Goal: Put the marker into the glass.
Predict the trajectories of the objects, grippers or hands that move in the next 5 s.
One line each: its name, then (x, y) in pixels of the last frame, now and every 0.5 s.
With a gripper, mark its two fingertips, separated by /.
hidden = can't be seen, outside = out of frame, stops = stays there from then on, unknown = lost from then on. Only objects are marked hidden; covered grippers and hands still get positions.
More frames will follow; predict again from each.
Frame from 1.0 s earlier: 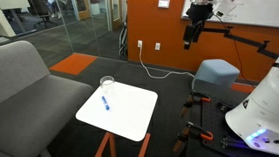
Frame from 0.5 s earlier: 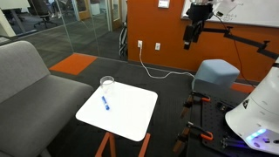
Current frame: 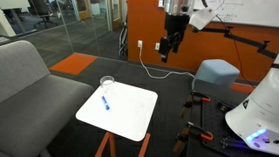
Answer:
blue marker: (105, 103) (105, 103) (105, 103) (105, 103) (105, 103) (105, 103) (105, 103) (102, 104) (96, 99) (90, 88) (87, 79)
gripper: (173, 53)/(163, 62) (142, 76)/(127, 85) (119, 94)/(103, 101) (106, 97)/(91, 102) (108, 98)/(92, 103) (113, 100)/(98, 105) (110, 104)/(100, 106) (106, 106)/(103, 107) (95, 107)/(91, 108) (91, 92)/(88, 91) (84, 84)/(81, 82)

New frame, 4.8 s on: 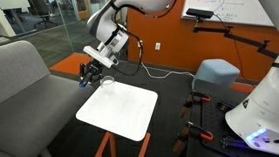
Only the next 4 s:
blue marker: (85, 81) (90, 77) (97, 76) (102, 77) (105, 78) (106, 80) (107, 85) stops
gripper: (85, 87)/(82, 85) (88, 81)/(86, 78) (97, 79)/(95, 76) (102, 79)/(100, 77) (105, 78)/(104, 76) (106, 80)/(105, 77) (106, 83)/(103, 77) (107, 84)/(102, 71) (108, 81)/(101, 67)

